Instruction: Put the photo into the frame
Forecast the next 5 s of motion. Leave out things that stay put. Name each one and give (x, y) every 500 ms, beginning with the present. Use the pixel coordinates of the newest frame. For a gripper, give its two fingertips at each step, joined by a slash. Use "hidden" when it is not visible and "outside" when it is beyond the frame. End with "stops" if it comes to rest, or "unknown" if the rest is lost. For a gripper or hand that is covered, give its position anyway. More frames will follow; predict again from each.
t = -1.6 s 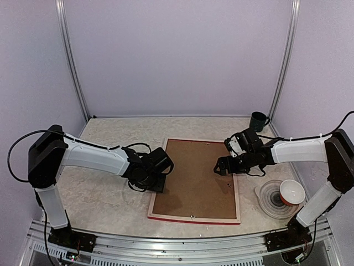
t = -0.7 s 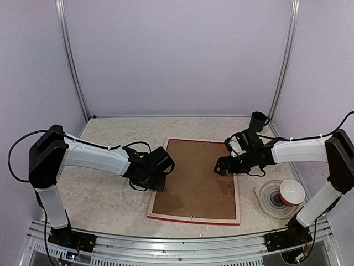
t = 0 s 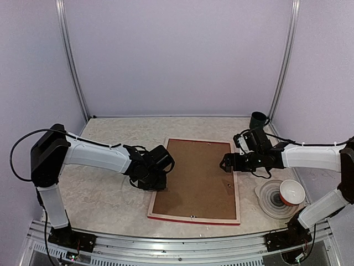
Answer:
robot's left gripper: (155, 186)/(162, 186) (159, 185)/(163, 184) (156, 181)/(164, 180) (157, 186)/(166, 185) (158, 186)/(163, 185) (153, 177)/(166, 176) (153, 161)/(166, 160) (155, 160)/(169, 160) (156, 163)/(169, 163) stops
robot's right gripper: (221, 165)/(238, 166) (225, 168)/(243, 169) (225, 175)/(244, 176) (225, 175)/(244, 176) (225, 174)/(243, 175) (224, 158)/(243, 161) (225, 152)/(243, 154) (232, 156)/(242, 157) (231, 156)/(242, 157) (232, 153)/(242, 155) (232, 156)/(242, 157)

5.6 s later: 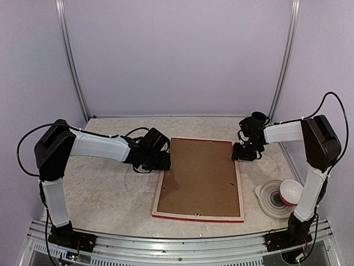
robot's left gripper: (157, 165)/(170, 164) (157, 165)/(170, 165) (157, 167)/(169, 166) (157, 168)/(169, 167) (156, 169)/(169, 168) (156, 169)/(168, 169) stops

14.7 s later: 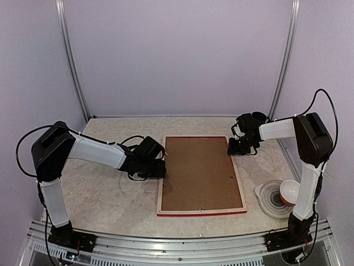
robot's left gripper: (153, 172)/(165, 172) (153, 172)/(165, 172) (153, 172)/(165, 172) (153, 172)/(165, 172) (150, 170)/(163, 169) (139, 177)/(159, 177) (140, 178)/(161, 179) (144, 176)/(164, 177) stops
robot's right gripper: (228, 152)/(232, 153) (229, 151)/(232, 151) (226, 150)/(231, 150) (227, 150)/(230, 150) (224, 139)/(237, 142) (235, 169)/(249, 170) (233, 171)/(245, 171) (231, 172)/(242, 172) (229, 174)/(239, 173) (230, 174)/(237, 173) (230, 171)/(233, 171)

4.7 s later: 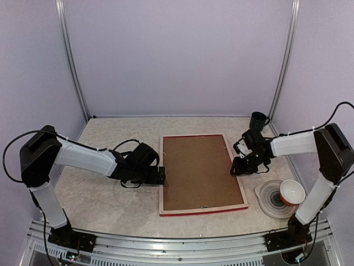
robot's right gripper: (231, 173)/(237, 173) (227, 171)/(233, 172) (229, 172)/(234, 173) (230, 172)/(235, 172) (230, 170)/(234, 170) (228, 170)/(233, 170) (227, 169)/(232, 169) (229, 169)/(232, 169) (228, 165)/(234, 165) (228, 169)/(235, 169) (228, 171)/(233, 171)

